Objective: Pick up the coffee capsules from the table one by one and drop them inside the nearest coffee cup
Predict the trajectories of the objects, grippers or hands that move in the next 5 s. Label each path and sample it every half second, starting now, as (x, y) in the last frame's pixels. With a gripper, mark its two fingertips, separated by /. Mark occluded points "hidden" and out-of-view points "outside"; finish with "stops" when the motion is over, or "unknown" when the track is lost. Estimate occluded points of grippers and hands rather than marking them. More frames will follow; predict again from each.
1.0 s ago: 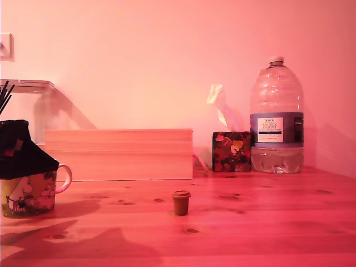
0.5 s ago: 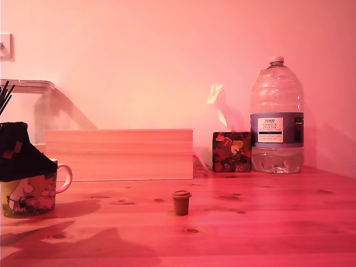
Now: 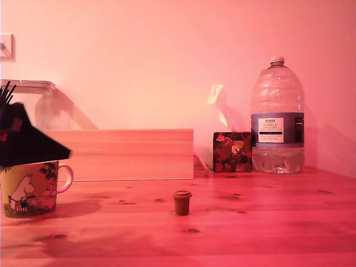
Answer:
black robot gripper: (71, 154)/(60, 153) (87, 178)/(47, 172) (98, 183)/(52, 176) (130, 194)/(87, 184) (151, 196)/(113, 188) (172, 204)/(136, 197) (192, 203)/(157, 197) (202, 201)/(166, 199) (206, 206)/(171, 205) (196, 208)/(179, 206) (192, 208)/(182, 206)

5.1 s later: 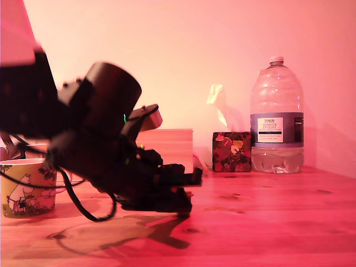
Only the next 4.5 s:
small brown coffee capsule: (184, 203) (166, 181) (132, 155) (75, 123) (54, 127) (33, 131) (26, 139) (28, 149) hidden hidden
black robot gripper: (191, 208)/(183, 206) (172, 186)/(165, 184) (138, 160)/(130, 159) (80, 130)/(72, 129) (59, 135)/(50, 133) (37, 139)/(28, 138) (30, 147)/(20, 146) (32, 156)/(22, 156) (36, 156)/(17, 156) (39, 155)/(11, 156)

